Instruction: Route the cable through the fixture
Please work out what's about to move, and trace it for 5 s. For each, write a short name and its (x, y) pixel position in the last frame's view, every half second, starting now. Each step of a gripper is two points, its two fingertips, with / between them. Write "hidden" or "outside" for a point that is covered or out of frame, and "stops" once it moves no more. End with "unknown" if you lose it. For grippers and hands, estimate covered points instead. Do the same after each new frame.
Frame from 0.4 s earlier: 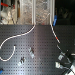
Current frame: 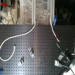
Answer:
robot's right gripper: (67, 37)/(67, 36) (65, 36)/(66, 35) (64, 35)/(65, 34) (62, 33)/(63, 32) (61, 33)/(61, 33) (60, 32)/(61, 31) (60, 31)/(60, 31) (59, 31)/(59, 30) (58, 32)/(58, 31) (57, 32)/(57, 32) (56, 34)/(56, 33)

